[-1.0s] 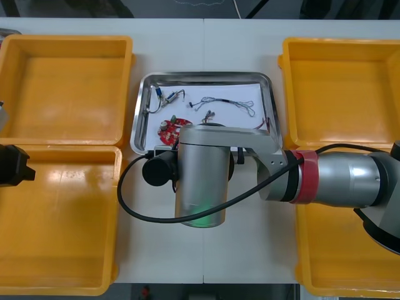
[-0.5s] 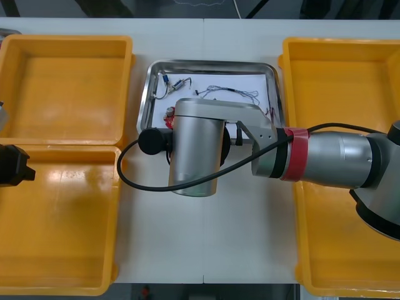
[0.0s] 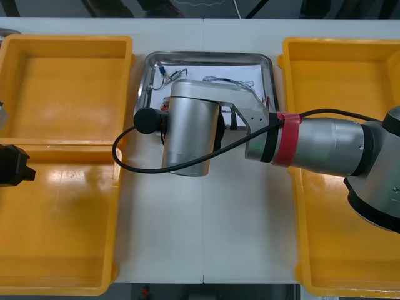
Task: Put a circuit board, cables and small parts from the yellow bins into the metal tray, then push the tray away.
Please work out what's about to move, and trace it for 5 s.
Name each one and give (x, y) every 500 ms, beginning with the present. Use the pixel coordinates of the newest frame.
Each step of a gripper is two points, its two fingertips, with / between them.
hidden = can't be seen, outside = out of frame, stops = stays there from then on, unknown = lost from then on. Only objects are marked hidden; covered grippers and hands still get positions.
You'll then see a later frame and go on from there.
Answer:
metal tray with electronic parts: (208, 90) (204, 78) (201, 67) (204, 60) stops
robot's right gripper: (207, 129)/(207, 125) (205, 116)/(205, 112) (201, 102)/(201, 98) (205, 94)/(205, 90) (207, 97)/(208, 83) (209, 102)/(209, 82) (206, 121)/(207, 101) (222, 126)/(230, 105) (269, 116)/(286, 100) (327, 138)/(350, 132) (369, 150)/(394, 151)

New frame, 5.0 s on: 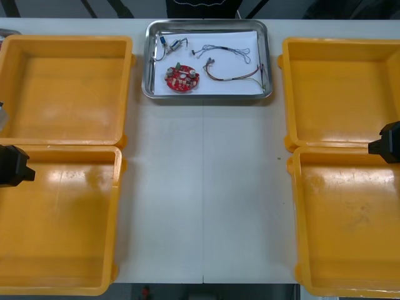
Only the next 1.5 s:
robot's right gripper: (369, 150)/(394, 151) (372, 162)/(396, 165) (378, 164)/outside (378, 165)/outside

